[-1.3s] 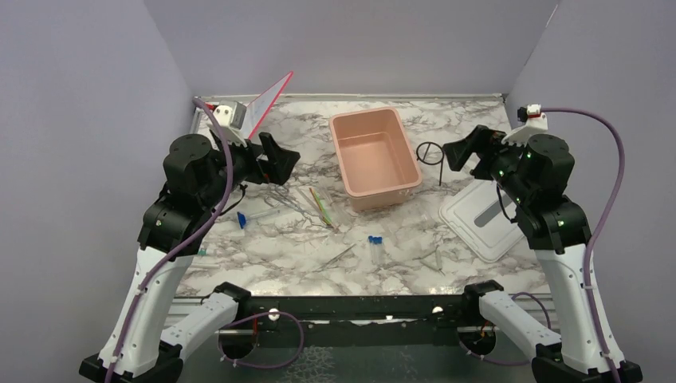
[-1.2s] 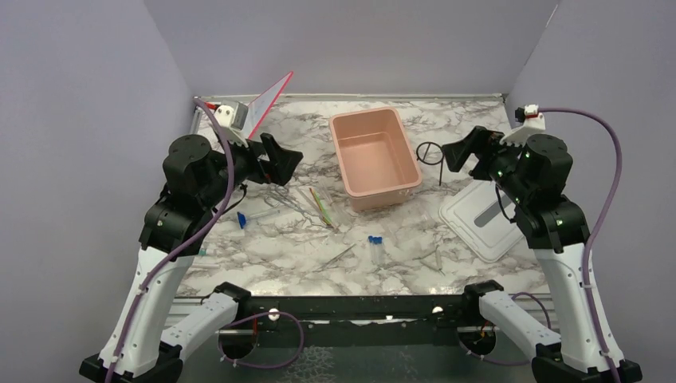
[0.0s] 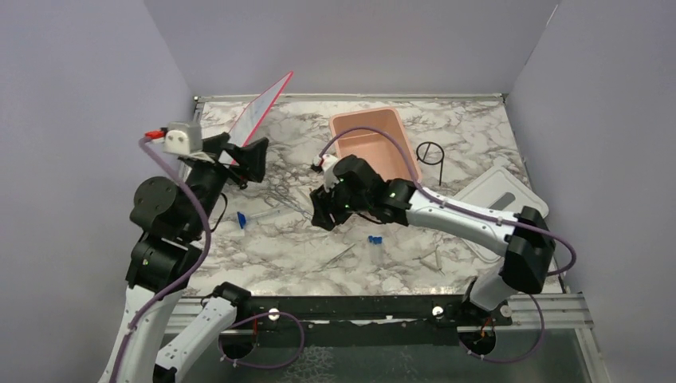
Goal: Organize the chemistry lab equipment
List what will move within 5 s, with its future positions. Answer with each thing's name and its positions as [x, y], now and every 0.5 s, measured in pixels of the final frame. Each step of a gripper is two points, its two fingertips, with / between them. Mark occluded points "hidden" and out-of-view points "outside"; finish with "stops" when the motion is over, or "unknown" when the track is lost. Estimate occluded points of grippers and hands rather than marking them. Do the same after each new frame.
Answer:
clear glass funnel: [299, 233] [299, 233] [299, 233] [299, 233] [307, 223] [332, 179] [355, 140] [353, 151] [353, 159] stops
robot's left gripper: [231, 132]/[267, 137] [183, 131]/[223, 124] [191, 128]/[232, 122] [193, 128]/[234, 122] [198, 130]/[238, 125] [240, 127]/[273, 124] [254, 134]/[287, 134] [257, 138]/[290, 139] [258, 139]/[290, 140] [244, 137]/[280, 139] [199, 122]/[242, 121]
robot's right gripper: [313, 222]/[324, 211] [288, 238]/[297, 223] [290, 241]/[296, 228] [291, 237]/[292, 234] [302, 242]/[302, 241] [326, 172]/[327, 171] [351, 149]/[352, 149] [350, 167]/[351, 167] [348, 173]/[352, 173] [347, 162]/[358, 161] [307, 177]/[323, 166]

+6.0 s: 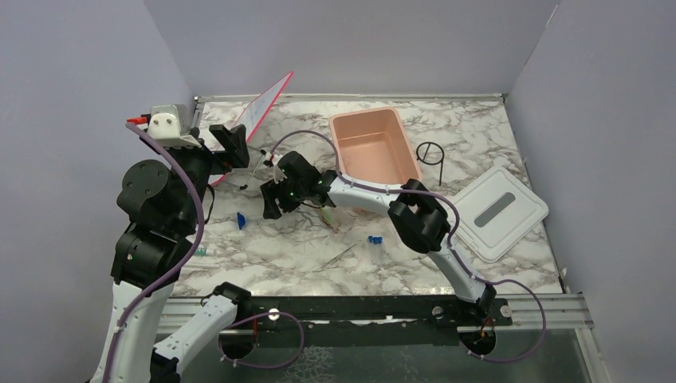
graduated cylinder with blue base: [264, 219] [263, 223] [263, 225] [270, 219] [292, 203] [338, 160] [362, 148] [358, 161] [354, 170] stops
robot's left gripper: [200, 126]/[242, 124] [203, 129]/[245, 127] [201, 130]/[243, 128] [201, 131]/[243, 129] [243, 154]/[278, 157] [259, 159]/[288, 165] [292, 194]/[314, 207] [299, 185]/[320, 199] [309, 176]/[331, 181] [305, 170]/[329, 172] [307, 176]/[329, 177]
robot's right gripper: [264, 218]/[278, 209] [267, 231]/[279, 222] [263, 240]/[274, 230] [268, 237]/[273, 233] [297, 230]/[302, 227] [335, 151]/[341, 151] [360, 145]/[366, 146] [355, 166]/[360, 167] [351, 176]/[357, 176] [348, 173]/[363, 173] [353, 157]/[368, 156]

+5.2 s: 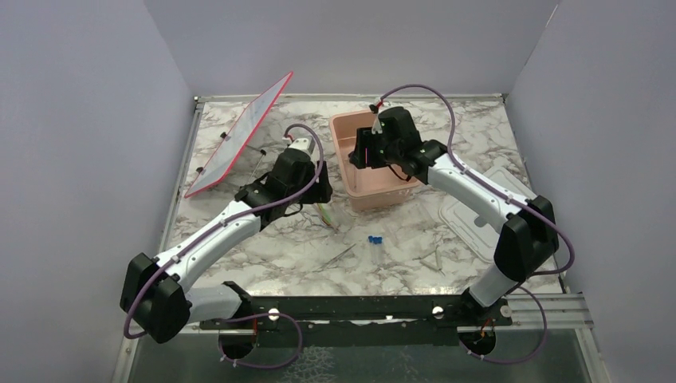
thin white rod: [314, 206] [314, 206] [315, 208] [315, 215] [316, 197] [336, 183] [340, 180] [361, 142] [360, 151] [358, 167] [358, 171]
metal crucible tongs: [292, 204] [292, 204] [295, 207] [294, 218] stops
robot's left gripper: [309, 188]/[330, 189] [309, 205]/[319, 202] [308, 205]/[316, 203] [311, 201]/[311, 201] [318, 178]/[318, 178] [337, 165]/[337, 165] [335, 161]/[339, 159] [296, 163]/[327, 156] [293, 185]/[324, 183] [297, 187]/[328, 188] [299, 196]/[322, 196]
robot's right gripper: [351, 160]/[366, 158] [360, 177]/[373, 175] [360, 181]/[372, 180] [358, 182]/[370, 181] [346, 189]/[358, 187] [334, 187]/[342, 186] [335, 179]/[336, 179] [357, 159]/[358, 159] [361, 167]/[363, 168] [353, 179]/[360, 179] [361, 160]/[370, 160]

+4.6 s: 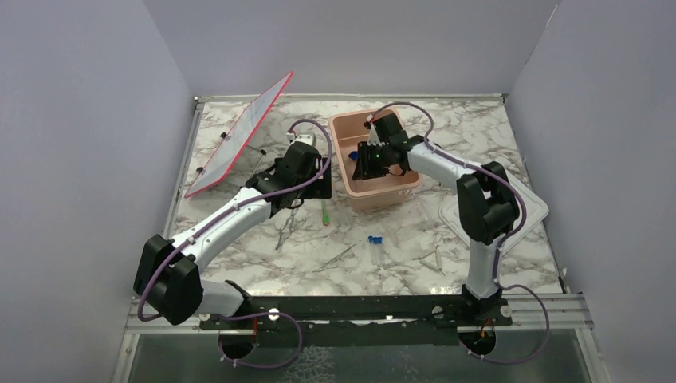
metal crucible tongs: [292, 215] [292, 215] [292, 215] [292, 215] [292, 215] [292, 217] [293, 216] [300, 203] [306, 172] [314, 164] [344, 144]
robot's left gripper: [298, 187]/[328, 188] [297, 200]/[320, 199] [273, 237]/[297, 233] [277, 246]/[290, 244] [279, 247]/[289, 246] [288, 245]/[298, 244] [293, 247]/[293, 247] [303, 233]/[303, 233] [310, 217]/[310, 217] [314, 212]/[314, 212] [303, 206]/[324, 206]
robot's right gripper: [353, 178]/[361, 178] [363, 160]/[372, 160] [370, 178]/[379, 177] [369, 177]/[377, 177] [369, 176]/[376, 176] [369, 176]/[375, 177] [369, 177]/[374, 177] [352, 191]/[359, 191] [315, 199]/[330, 198] [303, 177]/[307, 178] [315, 170]/[315, 170]

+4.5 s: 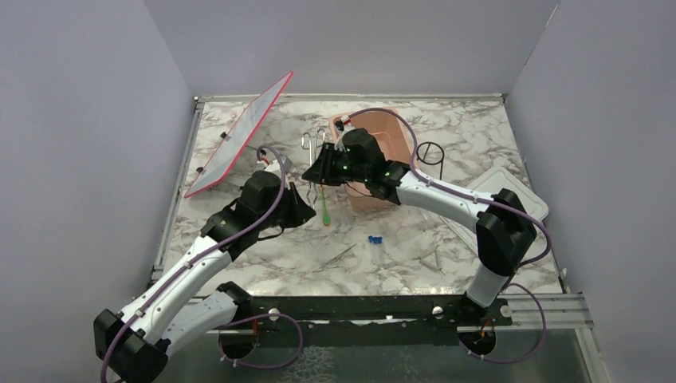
metal crucible tongs: [314, 164] [344, 144] [375, 124] [379, 135] [377, 155] [374, 165] stops
clear plastic pipettes: [336, 208] [336, 208] [336, 208] [336, 208] [336, 208] [336, 208] [336, 208] [336, 208] [336, 208] [332, 201] [328, 171]
robot's left gripper: [314, 212]/[314, 212] [303, 207]/[324, 207] [303, 188]/[328, 193] [312, 179]/[336, 185] [313, 177]/[337, 183] [313, 178]/[336, 184] [315, 184]/[335, 186] [329, 202]/[340, 200] [334, 199]/[342, 196] [333, 196]/[335, 196] [323, 167]/[325, 167]
robot's right gripper: [303, 177]/[307, 178] [314, 171]/[314, 171] [374, 124]/[374, 124] [370, 154]/[370, 154] [373, 168]/[374, 168] [375, 170]/[381, 169] [376, 143]/[384, 143] [385, 169]/[392, 169] [384, 174]/[391, 174] [381, 177]/[388, 176] [364, 177]/[375, 174]

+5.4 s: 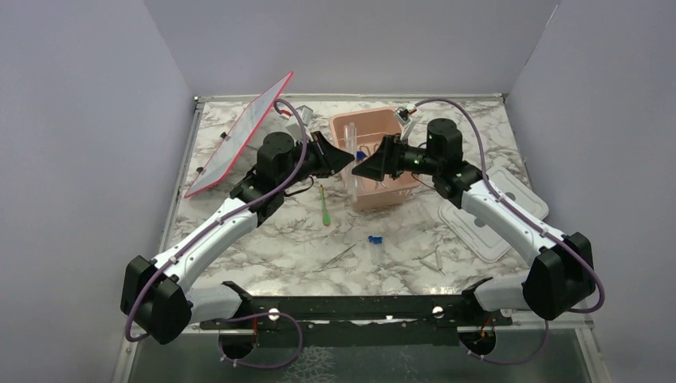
clear plastic pipettes: [352, 161] [354, 161] [358, 155] [362, 159] [364, 170] [359, 172] stops
green measuring spoon: [324, 205] [324, 205] [324, 205] [324, 205] [324, 205] [324, 205] [324, 205] [324, 205] [324, 205] [323, 197] [316, 160]
robot's left gripper: [350, 155]/[352, 155] [354, 155]/[356, 155] [345, 157]/[359, 152] [313, 157]/[335, 156] [306, 181]/[329, 181] [305, 182]/[327, 181] [275, 161]/[300, 158] [241, 153]/[268, 145] [243, 156]/[269, 149] stops
robot's right gripper: [353, 171]/[363, 168] [347, 169]/[352, 169] [349, 166]/[351, 166] [355, 152]/[360, 152] [357, 175]/[363, 174] [356, 168]/[368, 168] [324, 168]/[339, 164] [312, 203]/[324, 198] [319, 209]/[327, 205] [321, 207]/[321, 207] [314, 167]/[314, 167]

